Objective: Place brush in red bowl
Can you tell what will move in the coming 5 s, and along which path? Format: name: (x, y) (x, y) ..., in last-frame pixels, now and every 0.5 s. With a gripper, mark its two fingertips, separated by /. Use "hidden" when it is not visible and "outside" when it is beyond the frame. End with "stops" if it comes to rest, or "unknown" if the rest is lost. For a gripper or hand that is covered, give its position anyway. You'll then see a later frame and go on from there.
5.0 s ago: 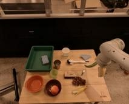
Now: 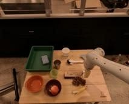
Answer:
robot's right gripper: (85, 76)/(84, 63) (84, 75)/(82, 63) (82, 75)/(81, 63) (81, 74)/(80, 62) (82, 73)/(80, 62) (81, 72)/(80, 61) (80, 70)/(78, 59) (80, 68)/(78, 58) (80, 68)/(78, 58) (79, 68)/(78, 59) (79, 64)/(79, 62)

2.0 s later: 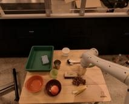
white dish brush with black bristles: (77, 62) (77, 62) (77, 62) (77, 62) (77, 62) (77, 62) (77, 62) (77, 61) (76, 60) (75, 59) (74, 58)
robot's right gripper: (82, 73)/(80, 62) (81, 72)/(80, 61) (80, 70)/(78, 59) (80, 68)/(78, 58) (80, 68)/(78, 58) (79, 68)/(78, 59) (79, 64)/(79, 62) (79, 63)/(79, 62) (80, 61)/(80, 60) (81, 60)/(80, 59) (81, 59)/(81, 58)

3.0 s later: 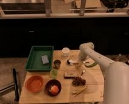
white dish brush with black bristles: (77, 62) (77, 61) (76, 60) (75, 59) (74, 58) (74, 56) (73, 55) (72, 54) (72, 53) (71, 52) (70, 51)
robot's right gripper: (79, 64)/(79, 62) (79, 63)/(79, 62) (80, 61)/(80, 60) (81, 60)/(80, 59) (81, 59)/(81, 58) (81, 58)/(81, 57) (82, 56)/(81, 55) (81, 54)/(80, 53) (78, 53)/(78, 51) (75, 52)/(75, 51) (72, 51)/(71, 50)

